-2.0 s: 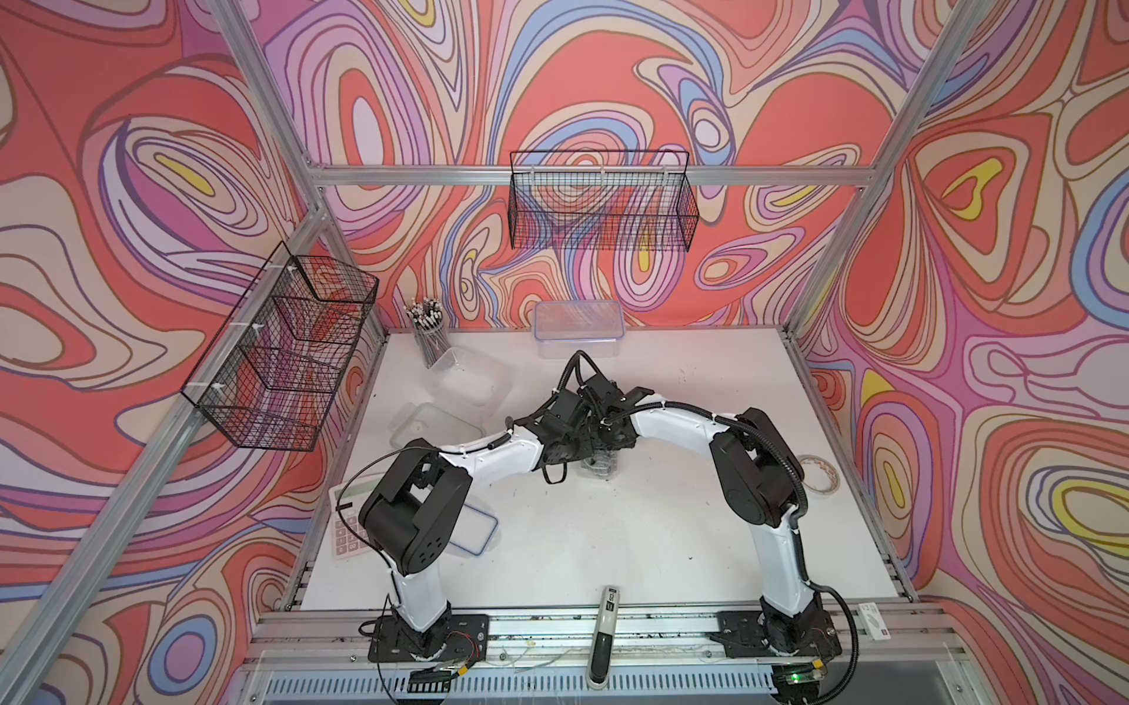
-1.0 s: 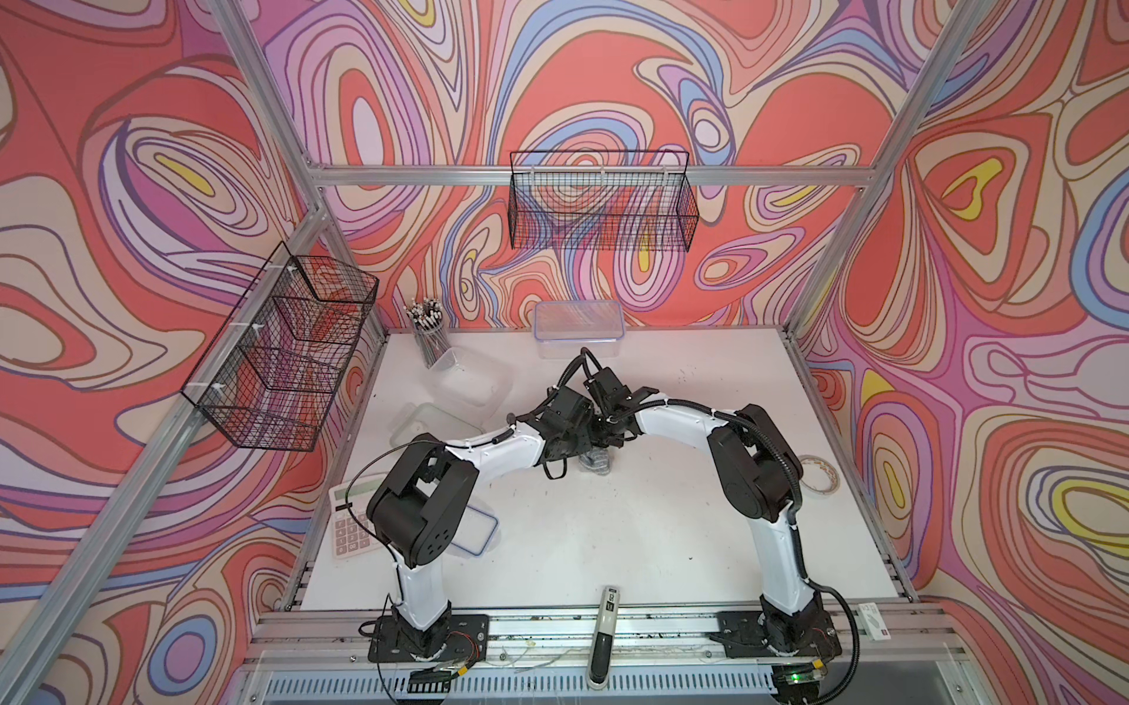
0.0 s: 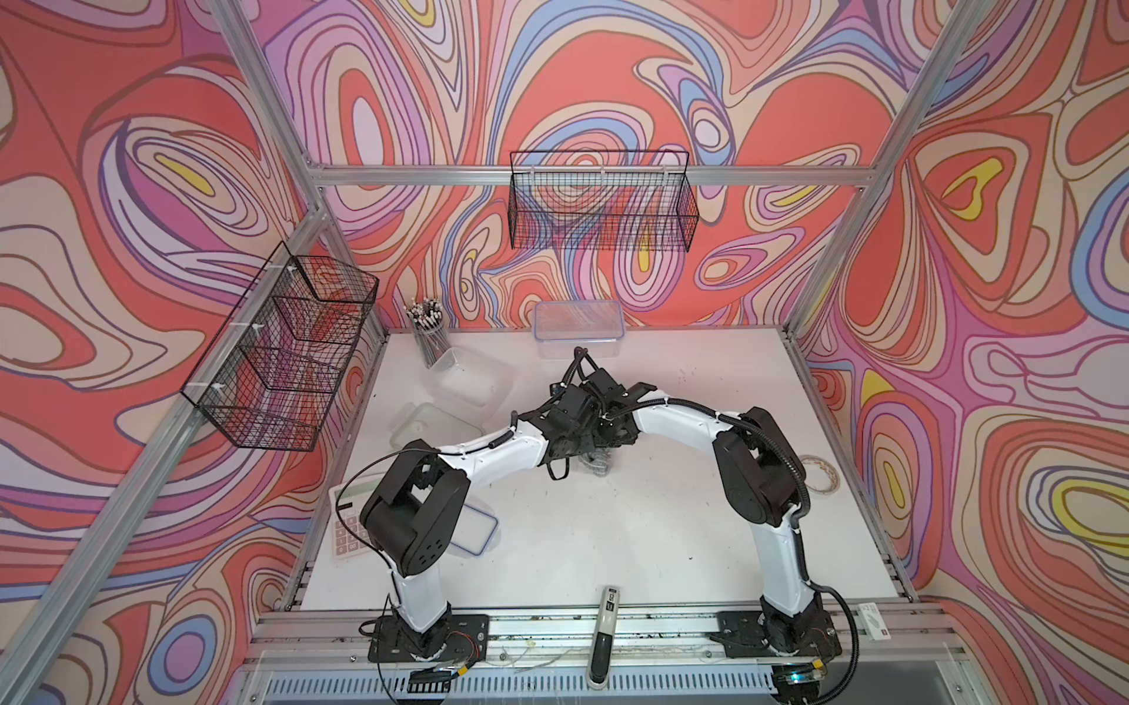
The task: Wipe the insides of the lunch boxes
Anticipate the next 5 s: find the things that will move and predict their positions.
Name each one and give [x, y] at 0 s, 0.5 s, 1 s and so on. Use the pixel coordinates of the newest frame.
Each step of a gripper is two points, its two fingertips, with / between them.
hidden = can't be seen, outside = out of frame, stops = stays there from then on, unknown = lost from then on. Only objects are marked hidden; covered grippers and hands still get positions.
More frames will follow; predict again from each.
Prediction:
right gripper: [595, 448]/[602, 449] [589, 448]/[596, 451] [587, 446]/[594, 449] [590, 442]/[597, 443] [590, 448]/[597, 451] [584, 445]/[591, 449] [584, 440]/[591, 443] [590, 446]/[597, 448] [588, 452]/[595, 454] [586, 443]/[593, 448] [595, 424]/[601, 430]

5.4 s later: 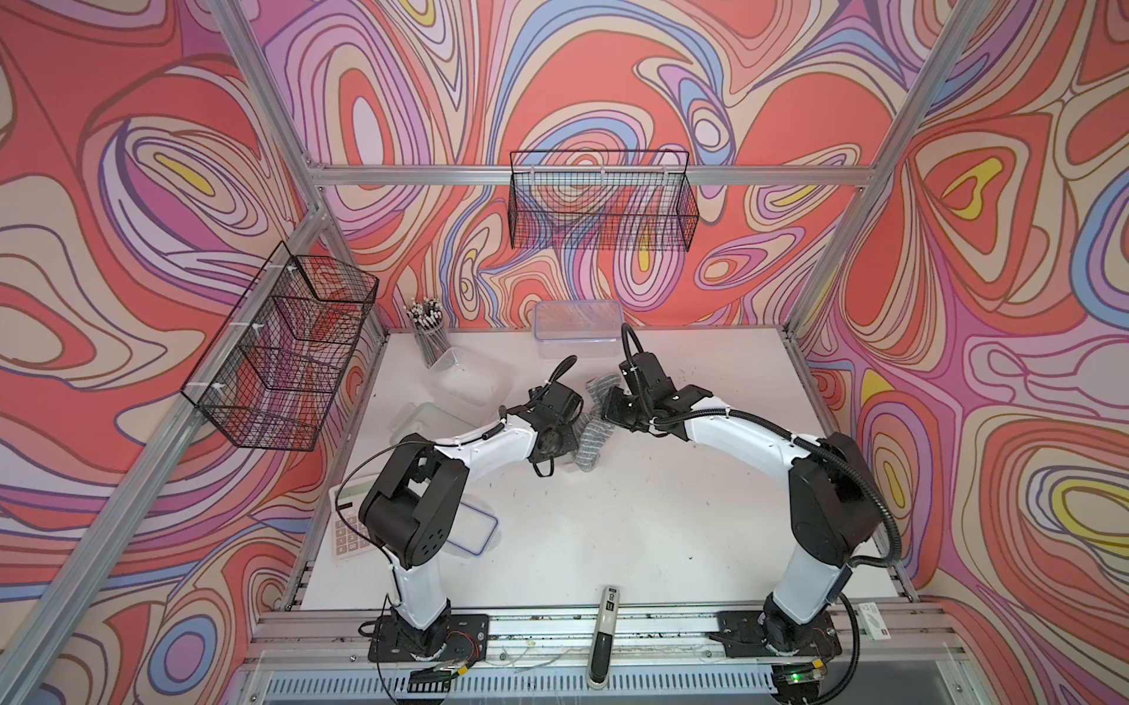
grey striped cloth: [596, 425] [654, 413] [689, 433] [694, 447] stops
small clear lunch box: [573, 449] [564, 444] [547, 431] [532, 429] [520, 439] [502, 459] [491, 466] stops
left gripper: [558, 455]/[563, 449] [551, 447]/[557, 442] [534, 434]/[541, 431] [520, 434]/[527, 432] [508, 445]/[515, 443] [491, 465]/[498, 463] [480, 476]/[489, 474] [476, 472]/[496, 472] [499, 414]/[520, 412] [520, 352]/[533, 361] [537, 310]/[544, 328]
right gripper: [603, 407]/[609, 414] [659, 391]/[664, 398] [692, 410]/[700, 414] [696, 421]/[710, 424] [692, 413]/[714, 417] [688, 404]/[710, 409] [685, 405]/[708, 410] [683, 406]/[706, 411] [673, 374]/[676, 392] [654, 343]/[663, 365] [637, 319]/[653, 343]

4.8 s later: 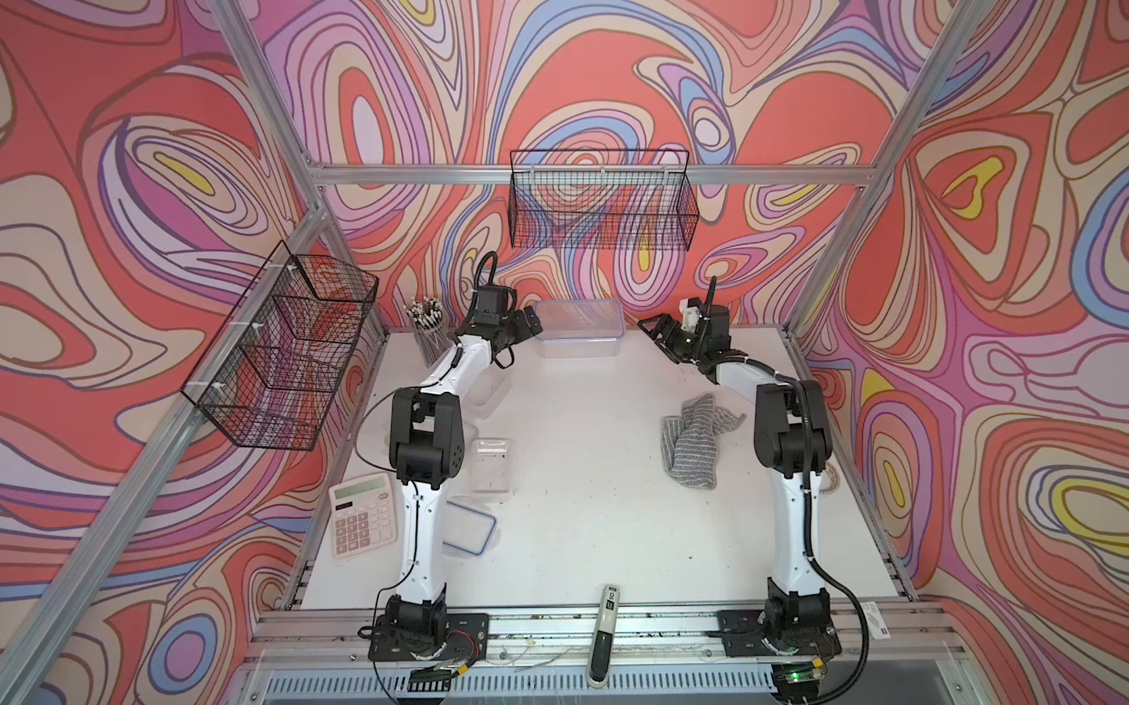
large clear lunch box with blue-rimmed lid: [579, 326] [578, 326] [577, 328] [581, 333] [586, 348] [587, 367] [588, 372] [589, 376] stops
left gripper: [533, 312]/[540, 330] [543, 307]/[550, 324] [543, 310]/[550, 326] [549, 318]/[554, 333] [554, 334]/[558, 350] [554, 354]/[558, 370] stops
right gripper: [640, 323]/[658, 345] [629, 313]/[643, 338] [612, 308]/[628, 337] [618, 323]/[632, 347] [623, 338]/[639, 361] [626, 360]/[644, 385] [628, 370]/[644, 395] [626, 370]/[644, 395] [628, 366]/[645, 391] stops

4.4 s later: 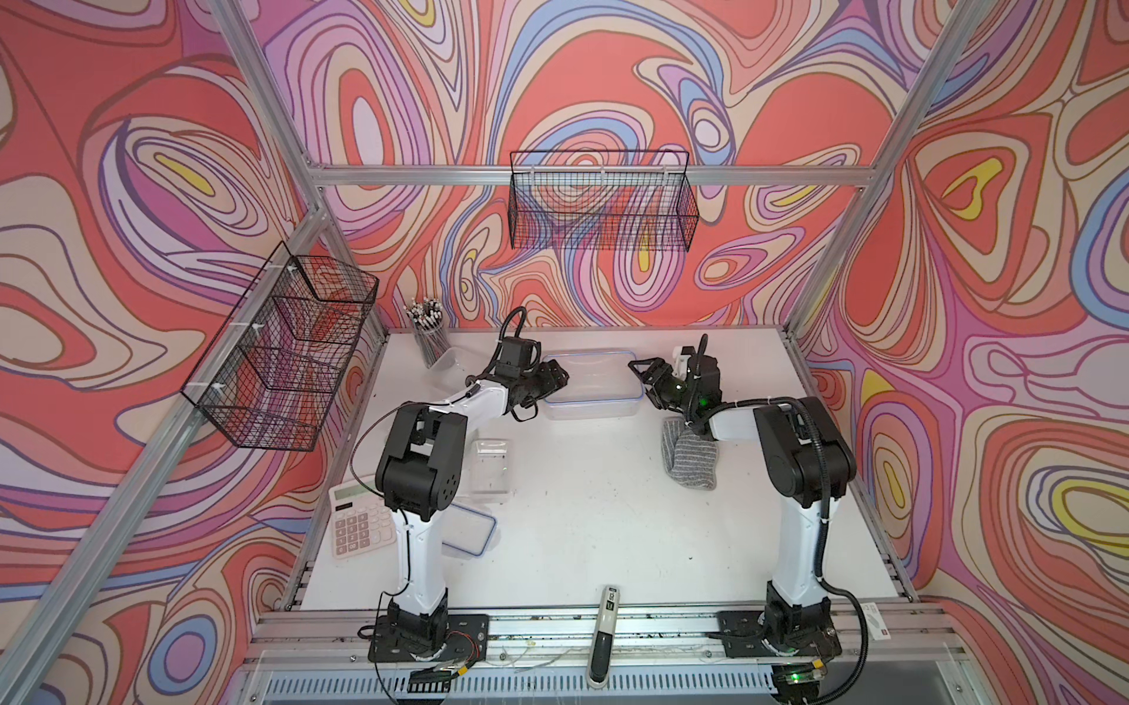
left gripper: [561, 365]/[564, 382] [562, 357]/[565, 376] [564, 349]/[566, 369] [576, 361]/[576, 384] [582, 375]/[580, 398] stops

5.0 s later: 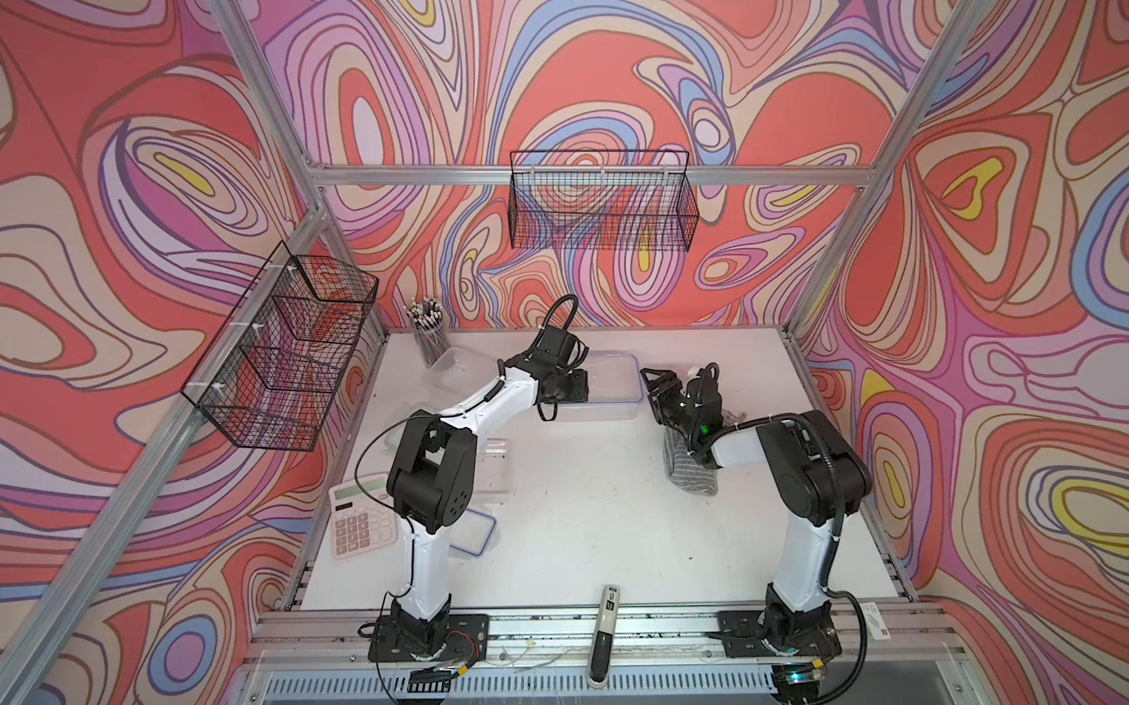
left gripper: [586, 377]/[584, 400] [565, 374]/[567, 395] [544, 372]/[551, 389] [536, 372]/[540, 388] [544, 375]/[538, 391] [547, 373]/[541, 390] stops
right gripper: [642, 370]/[649, 395] [629, 365]/[630, 386] [616, 359]/[612, 378] [605, 358]/[599, 377] [598, 363]/[593, 382] [595, 364]/[590, 382] [596, 366]/[590, 382] stops

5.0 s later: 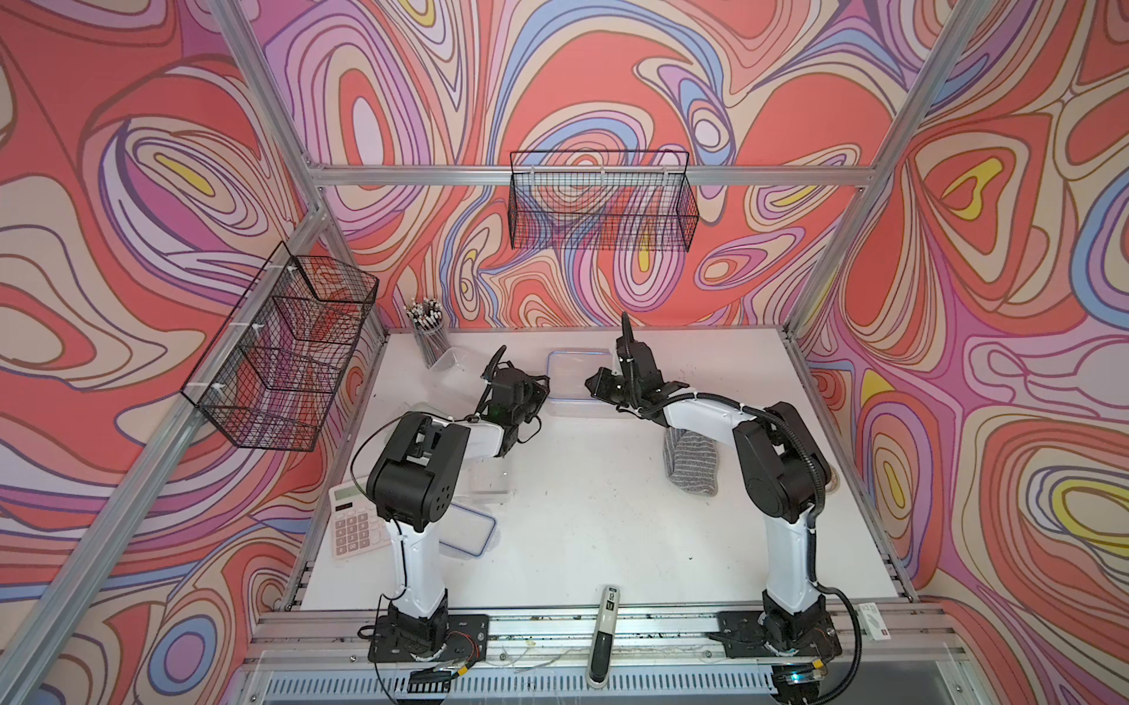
left gripper: [549, 377]/[547, 388] [547, 374]/[545, 387] [545, 371]/[543, 387] [543, 368]/[542, 386] [545, 367]/[543, 384] [547, 372]/[545, 382] [549, 375]/[547, 382] [549, 375]/[547, 382] [558, 363]/[552, 381] [569, 371]/[573, 387] [578, 384]/[588, 399]
right gripper: [593, 374]/[587, 388] [593, 370]/[590, 387] [593, 367]/[592, 385] [593, 363]/[595, 384] [593, 363]/[595, 384] [593, 363]/[595, 384] [593, 363]/[595, 384] [593, 363]/[595, 384] [587, 360]/[584, 379] [614, 331]/[607, 348] [628, 315]/[619, 331]

